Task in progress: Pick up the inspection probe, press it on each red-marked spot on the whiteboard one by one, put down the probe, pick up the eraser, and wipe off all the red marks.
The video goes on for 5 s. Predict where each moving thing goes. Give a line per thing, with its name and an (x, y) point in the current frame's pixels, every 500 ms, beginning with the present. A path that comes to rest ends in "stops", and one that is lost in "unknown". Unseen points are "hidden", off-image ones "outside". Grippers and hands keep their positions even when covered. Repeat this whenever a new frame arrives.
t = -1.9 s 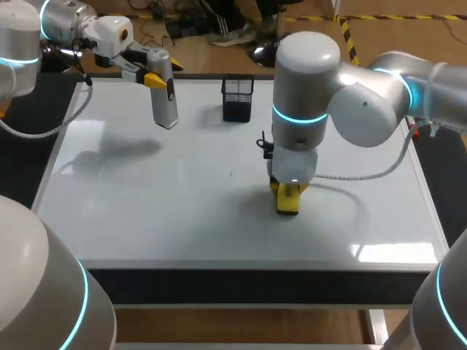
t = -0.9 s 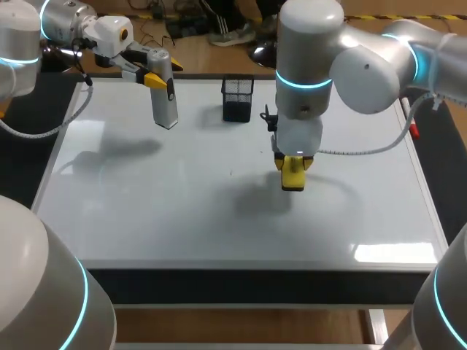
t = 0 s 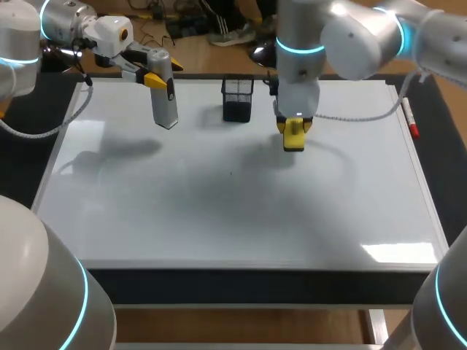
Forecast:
yellow whiteboard eraser: (294, 132) (290, 114) stops
robot's right gripper: (295, 129) (291, 112) (293, 110) (293, 110) (295, 110) (308, 106) (334, 95) (359, 83) (373, 79) stops

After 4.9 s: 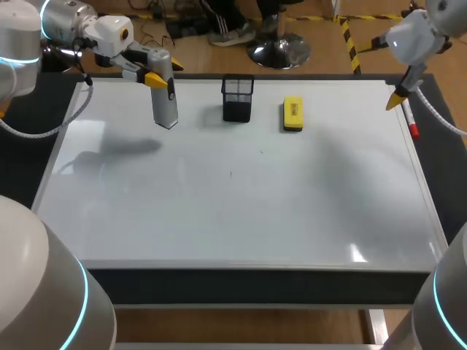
grey inspection probe: (163, 88) (180, 66) (203, 51) (220, 44) (228, 48) (236, 52) (237, 57) (237, 62) (238, 70) (237, 76) (236, 81)
robot's left gripper: (171, 72) (191, 48) (216, 27) (236, 25) (244, 26) (247, 30) (246, 33) (246, 41) (247, 51) (247, 58) (246, 62)

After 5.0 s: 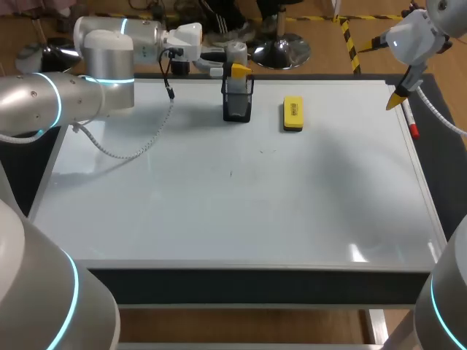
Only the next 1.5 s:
robot's left gripper: (246, 62) (247, 62) (242, 60) (228, 58)

